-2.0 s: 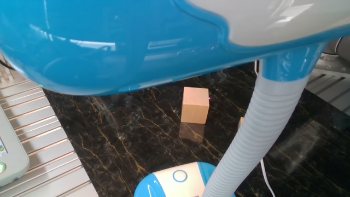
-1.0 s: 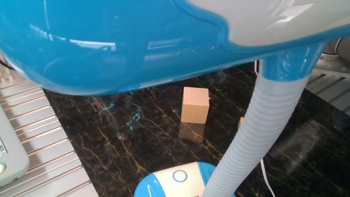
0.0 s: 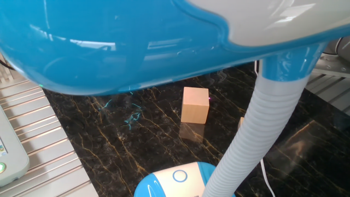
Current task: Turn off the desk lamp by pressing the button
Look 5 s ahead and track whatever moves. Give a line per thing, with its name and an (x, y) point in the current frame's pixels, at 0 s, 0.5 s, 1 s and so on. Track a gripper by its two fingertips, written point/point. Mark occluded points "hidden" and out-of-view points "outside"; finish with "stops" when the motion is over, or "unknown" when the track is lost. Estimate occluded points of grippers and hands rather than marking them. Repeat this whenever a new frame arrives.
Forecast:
robot gripper: outside outside (162, 89)/(165, 91) (170, 97)/(172, 100) (182, 108)/(185, 111) (188, 114)/(191, 117) (190, 106)/(193, 109) (192, 106)/(196, 109) (192, 109)/(196, 112) (182, 116)/(186, 120) (169, 136)/(172, 140)

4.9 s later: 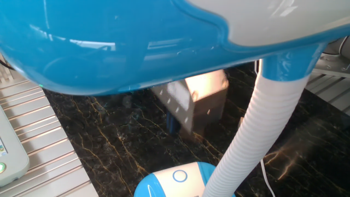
robot gripper: (170, 131)/(173, 134) (163, 158)/(167, 161) (171, 166)/(174, 170) (178, 167)/(182, 171) (176, 169)/(179, 173) (174, 171)/(178, 175) (176, 173)/(179, 176) stops

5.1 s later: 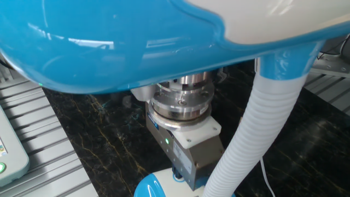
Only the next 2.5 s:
robot gripper: (176, 175)/(179, 178) (178, 166)/(182, 170) (169, 149)/(172, 153) (153, 129)/(156, 132) (133, 105)/(136, 108) outside

